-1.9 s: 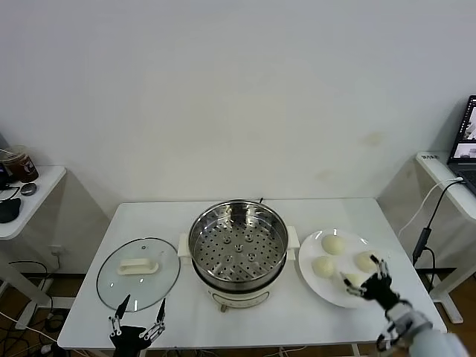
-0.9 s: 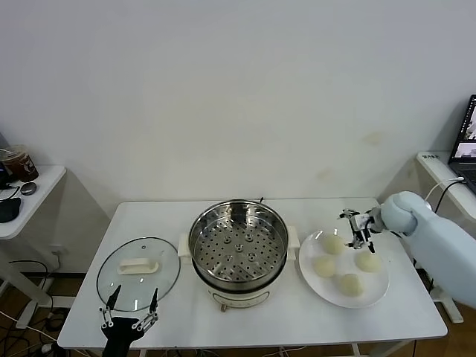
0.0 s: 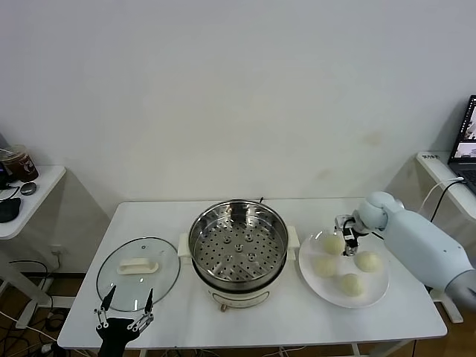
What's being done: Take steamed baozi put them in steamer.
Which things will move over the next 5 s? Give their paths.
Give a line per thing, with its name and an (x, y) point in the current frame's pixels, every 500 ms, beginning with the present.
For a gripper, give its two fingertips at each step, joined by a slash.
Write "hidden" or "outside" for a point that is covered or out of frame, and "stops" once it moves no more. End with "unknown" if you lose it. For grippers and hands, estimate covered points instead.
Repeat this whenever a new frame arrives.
white steamed baozi: (332, 244) (332, 244) (332, 232) (296, 184) (240, 211) (237, 218) (234, 223) stops
robot's left gripper: (115, 286)/(151, 290) (114, 286)/(150, 289) (115, 281)/(151, 285) (109, 278)/(146, 281) (102, 277)/(139, 279) (101, 278)/(139, 280) (98, 279)/(136, 280) (97, 275)/(134, 276) (97, 270)/(134, 272) (91, 270)/(129, 272) (89, 273)/(127, 274)
robot's right gripper: (334, 233)/(340, 254) (333, 239)/(336, 248) (332, 224)/(334, 233) (289, 180)/(294, 190) (235, 207)/(247, 215) (227, 220)/(241, 224) (224, 219)/(246, 223) (234, 198)/(258, 213) (303, 205)/(316, 231) (326, 235)/(337, 261) (325, 251)/(335, 275)

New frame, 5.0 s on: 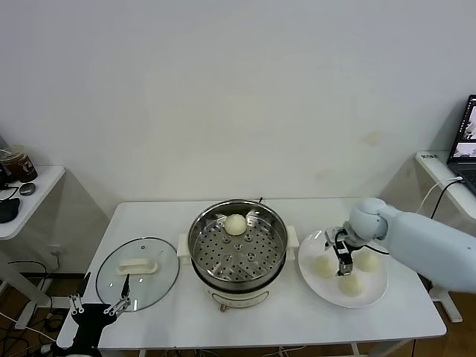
white steamed baozi: (324, 266) (324, 255) (325, 245) (301, 210) (247, 213) (218, 234) (211, 242) stops
robot's left gripper: (89, 273)/(127, 274) (88, 272)/(126, 274) (88, 270)/(126, 272) (97, 265)/(133, 267) (96, 264)/(132, 266) (95, 265)/(132, 267) (95, 264)/(131, 266) (99, 260)/(135, 263) (98, 262)/(134, 265) (94, 265)/(130, 268) (88, 267)/(125, 269)
robot's right gripper: (325, 251)/(335, 275) (319, 256)/(327, 276) (322, 250)/(327, 265) (300, 198)/(305, 215) (241, 205)/(245, 223) (215, 229)/(218, 246) (208, 232)/(212, 256) (241, 215)/(249, 242) (322, 230)/(337, 258) (350, 261)/(363, 288) (346, 269)/(357, 294)

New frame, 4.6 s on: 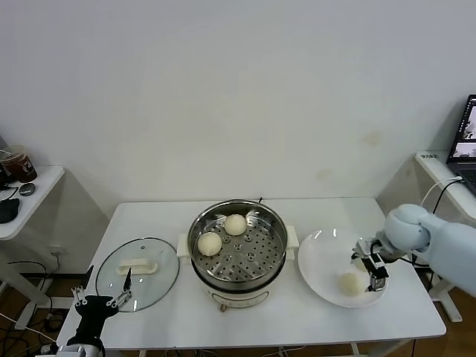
white steamed baozi: (350, 284) (350, 282) (344, 270) (318, 220) (266, 233) (235, 255) (233, 262) stops
robot's left gripper: (92, 266)/(129, 269) (87, 268)/(124, 270) (86, 266)/(123, 268) (87, 261)/(124, 263) (86, 260)/(124, 262) (82, 260)/(120, 262) (82, 261)/(120, 262) (82, 258)/(120, 260) (90, 256)/(127, 259) (89, 260)/(126, 263) (88, 262)/(125, 264)
robot's right gripper: (351, 263)/(364, 291) (344, 270)/(354, 294) (346, 269)/(351, 282) (323, 214)/(329, 227) (245, 225)/(258, 235) (225, 255)/(241, 258) (223, 265)/(248, 268) (234, 224)/(263, 236) (320, 209)/(335, 234) (363, 235)/(373, 261) (366, 247)/(373, 270)

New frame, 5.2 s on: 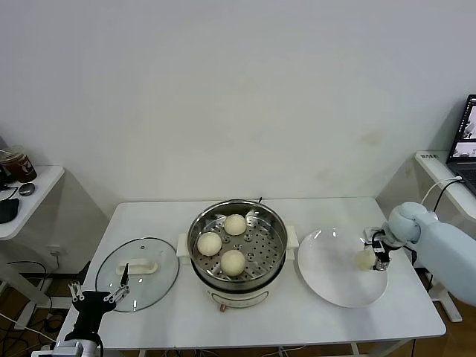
white steamed baozi: (366, 260) (367, 257) (341, 216) (285, 219) (257, 228) (257, 239) stops
robot's left gripper: (89, 262)/(126, 264) (89, 261)/(126, 263) (96, 257)/(132, 260) (96, 255)/(133, 258) (95, 254)/(132, 257) (94, 254)/(131, 257) (95, 253)/(131, 255) (93, 250)/(130, 251) (90, 250)/(128, 250) (83, 252)/(121, 258) (111, 260)/(130, 277)
robot's right gripper: (365, 249)/(371, 269) (366, 253)/(369, 263) (341, 211)/(344, 223) (277, 204)/(280, 218) (258, 222)/(260, 235) (258, 232)/(261, 245) (259, 220)/(263, 247) (259, 191)/(256, 221) (272, 167)/(253, 193) (334, 197)/(303, 211) (392, 232)/(354, 236)

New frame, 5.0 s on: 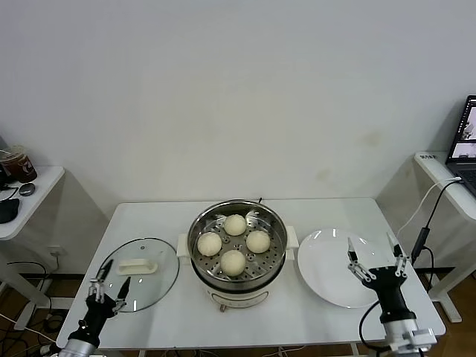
glass lid with white handle: (138, 274) (138, 274) (138, 274) (138, 273) (138, 272) (130, 273) (113, 267) (129, 249) (179, 237) (224, 233) (235, 238)
robot's left gripper: (111, 260)/(130, 277) (126, 263)/(133, 281) (128, 248)/(133, 266) (130, 245)/(134, 262) (134, 250)/(135, 257) (128, 252)/(129, 254) (103, 248)/(104, 249) (112, 220)/(113, 222) (167, 209)/(168, 211) (216, 206)/(217, 208) (231, 209)/(231, 212)
robot's right gripper: (392, 232)/(354, 236) (397, 247)/(358, 249) (392, 252)/(354, 255) (387, 253)/(349, 256) (383, 254)/(345, 257) (381, 254)/(344, 258) (382, 256)/(345, 261) (381, 260)/(346, 264) (371, 264)/(337, 268) (369, 268)/(336, 271) (368, 269)/(335, 273)

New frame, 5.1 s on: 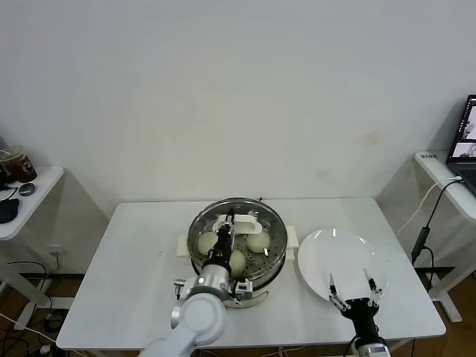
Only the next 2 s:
robot's left gripper: (233, 210)/(233, 213) (234, 213)/(234, 215) (229, 211)/(231, 220) (209, 235)/(231, 257) (153, 281)/(189, 290)
robot's right gripper: (368, 269)/(335, 273) (367, 270)/(334, 274) (367, 271)/(334, 275) (365, 271)/(333, 276) (356, 281)/(325, 287)

